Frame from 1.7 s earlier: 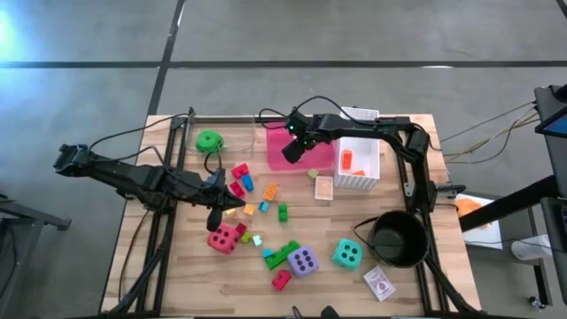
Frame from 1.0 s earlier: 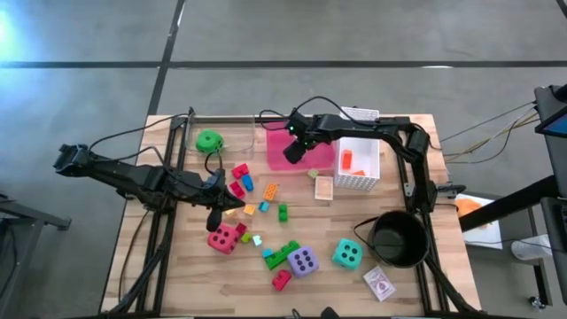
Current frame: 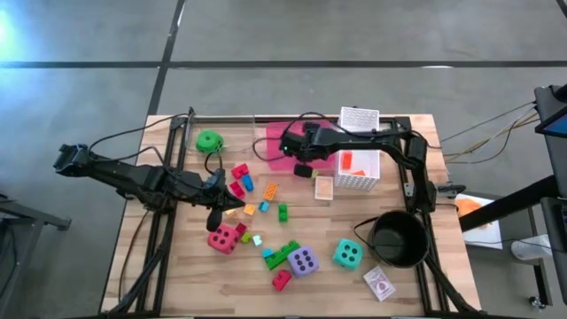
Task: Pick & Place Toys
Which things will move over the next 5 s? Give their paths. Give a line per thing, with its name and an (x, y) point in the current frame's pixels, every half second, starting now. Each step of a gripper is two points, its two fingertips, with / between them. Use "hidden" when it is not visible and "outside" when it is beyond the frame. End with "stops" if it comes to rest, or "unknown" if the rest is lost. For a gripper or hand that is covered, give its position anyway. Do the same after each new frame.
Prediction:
robot's right gripper: (303, 151)/(304, 148) (305, 155)/(305, 152) (304, 162)/(304, 155) (303, 165)/(304, 155) (302, 163)/(303, 153) (300, 168)/(302, 158) (299, 169)/(302, 159) (310, 193)/(311, 183) (313, 180)/(313, 179) (314, 171)/(315, 171) (310, 181)/(310, 180)

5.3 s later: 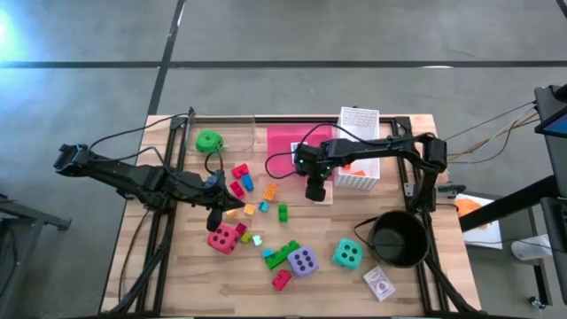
robot's right gripper: (310, 185)/(311, 180) (309, 194)/(309, 182) (307, 192)/(308, 180) (306, 203)/(307, 190) (304, 200)/(304, 187) (306, 198)/(305, 185) (308, 200)/(307, 189) (308, 199)/(307, 193) (304, 191)/(303, 184) (330, 159)/(333, 153) (352, 152)/(356, 146)

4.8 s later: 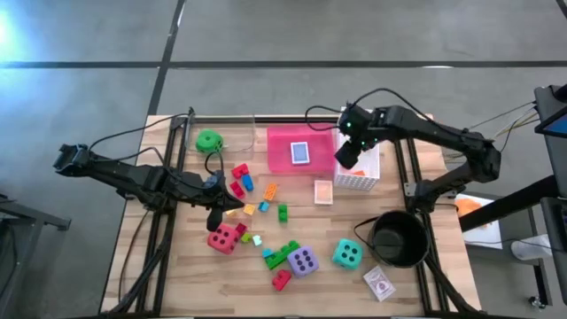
robot's left gripper: (244, 205)/(244, 205) (244, 205)/(244, 205) (244, 205)/(244, 205) (244, 205)/(244, 205) (243, 205)/(243, 206) (243, 205)/(243, 206) (243, 205)/(243, 206) (243, 205)/(243, 206) (246, 204)/(246, 204) (244, 182)/(244, 183) (244, 184)/(246, 188)
robot's right gripper: (347, 151)/(351, 146) (351, 156)/(354, 151) (354, 165)/(357, 160) (356, 169)/(358, 164) (355, 171)/(357, 166) (354, 173)/(358, 165) (352, 175)/(358, 161) (349, 172)/(356, 158) (349, 166)/(359, 152) (342, 173)/(352, 157) (334, 182)/(343, 166)

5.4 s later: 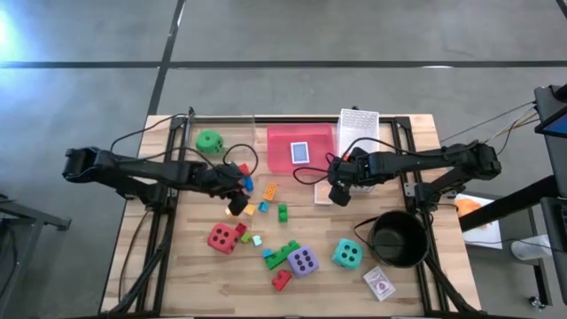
robot's left gripper: (243, 188)/(250, 198) (240, 193)/(247, 203) (239, 190)/(246, 201) (237, 191)/(243, 201) (239, 196)/(240, 196) (242, 196)/(242, 197) (266, 189)/(266, 189) (271, 181)/(271, 181) (275, 189)/(275, 189) (275, 189)/(275, 190) (276, 189)/(273, 195)
robot's right gripper: (335, 185)/(344, 168) (331, 183)/(340, 167) (330, 183)/(339, 167) (330, 186)/(339, 169) (330, 187)/(338, 170) (318, 194)/(322, 175) (291, 191)/(295, 168) (278, 188)/(282, 166) (266, 189)/(268, 168) (267, 184)/(267, 176) (268, 185)/(268, 176)

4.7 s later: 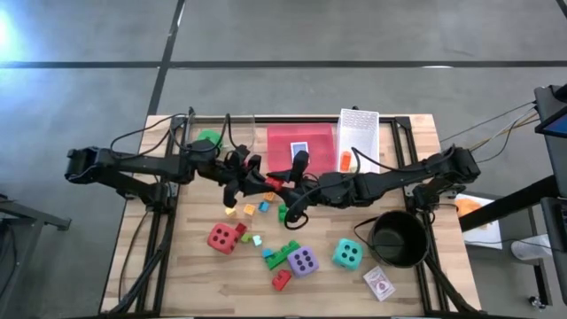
red building block: (274, 181) (275, 183) hidden hidden hidden hidden hidden (348, 161) (347, 164) stops
robot's left gripper: (275, 189)/(274, 191) (277, 189)/(272, 198) (271, 183)/(269, 194) (251, 175)/(258, 187) (248, 180)/(254, 192) stops
robot's right gripper: (267, 184)/(267, 176) (269, 186)/(269, 178) (283, 180)/(284, 171) (319, 156)/(322, 148) (340, 148)/(345, 143) (348, 150)/(353, 147) (353, 156)/(358, 152) (350, 169)/(354, 164) (350, 172)/(354, 167) stops

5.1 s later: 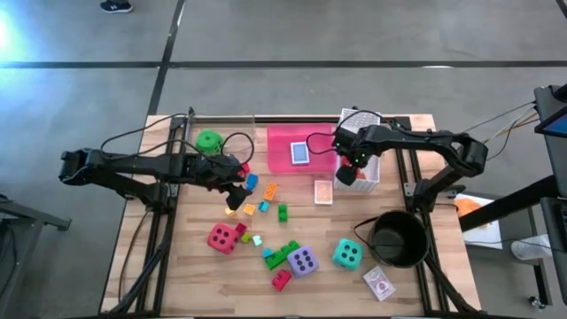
blue building block: (252, 183) (252, 183) (252, 183) (252, 183) hidden hidden (260, 178) (274, 201) (279, 211) stops
robot's left gripper: (245, 181)/(252, 193) (238, 173)/(249, 182) (243, 174)/(256, 183) (245, 175)/(258, 183) (247, 178)/(256, 186) (250, 179)/(255, 183) (253, 177)/(258, 182) (275, 201)/(276, 207) (280, 210)/(279, 217) stops
robot's right gripper: (348, 175)/(356, 165) (350, 172)/(359, 162) (350, 169)/(359, 160) (348, 172)/(357, 161) (345, 173)/(353, 162) (345, 173)/(353, 161) (340, 183)/(345, 169) (316, 214)/(311, 196) (297, 227)/(290, 210) stops

